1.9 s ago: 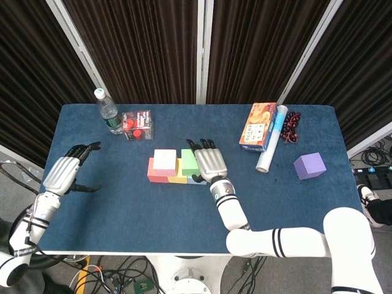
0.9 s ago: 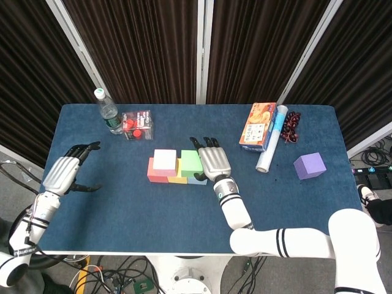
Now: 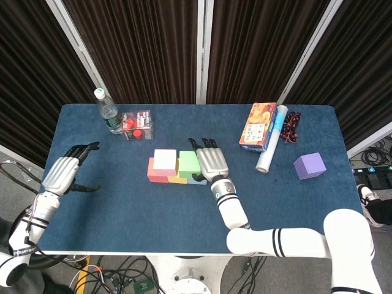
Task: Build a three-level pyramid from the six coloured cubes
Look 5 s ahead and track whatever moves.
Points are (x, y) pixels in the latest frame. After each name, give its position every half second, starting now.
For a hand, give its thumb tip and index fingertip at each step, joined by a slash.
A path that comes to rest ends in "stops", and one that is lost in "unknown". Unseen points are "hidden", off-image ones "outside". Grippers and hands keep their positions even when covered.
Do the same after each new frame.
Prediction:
left robot hand: (101, 186)/(99, 142) (100, 186)/(99, 142) (100, 186)/(99, 142) (100, 186)/(98, 142) (99, 186)/(98, 143) (98, 187)/(98, 143) (104, 189)/(106, 149) (111, 190)/(114, 152) stops
right robot hand: (192, 175)/(188, 138) (192, 173)/(189, 137) (191, 174)/(187, 138) (191, 175)/(187, 139) (193, 177)/(188, 140) (211, 178)/(206, 138) (263, 177)/(263, 137) (293, 183)/(291, 142) (308, 183)/(302, 145) (313, 179)/(305, 143) (304, 177)/(296, 143)

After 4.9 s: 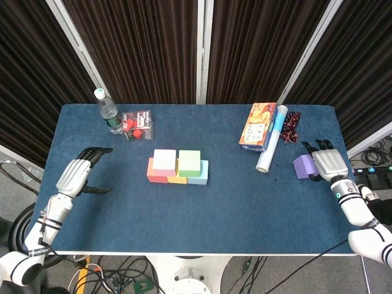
purple cube: (308, 166) (278, 174) (245, 168) (227, 153) stops
left robot hand: (112, 188)/(113, 149) (109, 190)/(110, 150) (107, 189)/(107, 151) (107, 191)/(110, 153) (114, 198)/(123, 163) (121, 201)/(133, 170) (127, 199)/(138, 174) (131, 199)/(143, 175) (135, 198)/(147, 173) (136, 199)/(148, 174) (129, 199)/(143, 172)
right robot hand: (309, 176)/(302, 142) (282, 183)/(271, 148) (250, 177)/(235, 144) (230, 162)/(218, 130) (228, 171)/(217, 138) (232, 183)/(224, 155) (228, 185)/(219, 163) (221, 187)/(212, 164) (214, 185)/(206, 161) (216, 186)/(208, 162) (225, 186)/(215, 161)

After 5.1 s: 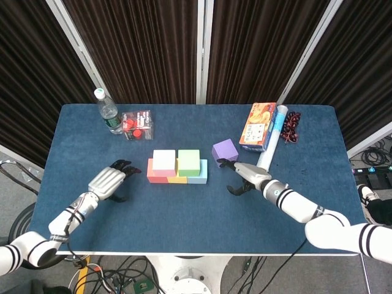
left robot hand: (127, 198)/(141, 171) (134, 194)/(148, 168) (135, 197)/(150, 171) (140, 197)/(154, 171) (142, 196)/(154, 170) (143, 196)/(155, 170) (136, 196)/(150, 169) (119, 191)/(128, 162) (101, 186)/(104, 156) (98, 187)/(100, 157) (95, 187)/(97, 156)
right robot hand: (227, 186)/(217, 160) (217, 183)/(207, 157) (215, 184)/(204, 159) (213, 185)/(203, 160) (210, 186)/(201, 160) (210, 187)/(200, 160) (218, 183)/(209, 155) (236, 170)/(225, 137) (241, 161)/(224, 125) (230, 162)/(212, 130) (229, 156)/(212, 123)

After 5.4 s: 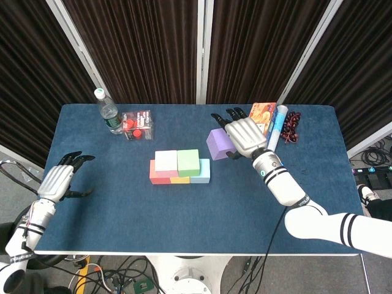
purple cube: (221, 143) (191, 150) (174, 154) (170, 155) (170, 154) (172, 154) stops
left robot hand: (92, 190)/(95, 157) (91, 190)/(93, 158) (89, 190)/(90, 158) stops
right robot hand: (227, 153)/(211, 114) (196, 160)/(178, 122) (181, 166)/(160, 128) (181, 167)/(158, 129) (181, 163)/(158, 127) (181, 161)/(159, 126) (184, 163)/(166, 125) (183, 166)/(168, 124) stops

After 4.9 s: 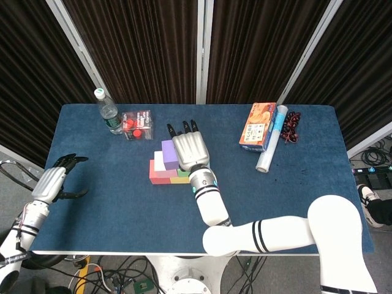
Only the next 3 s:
left robot hand: (88, 190)/(88, 159) (88, 190)/(88, 159) (88, 189)/(88, 159) (87, 190)/(87, 159) (82, 189)/(81, 158) (64, 189)/(57, 157) (52, 205)/(43, 171)
right robot hand: (181, 167)/(167, 124) (180, 168)/(167, 125) (179, 168)/(166, 125) (179, 169)/(166, 126) (186, 168)/(174, 125) (235, 164)/(231, 121) (295, 186)/(298, 146)

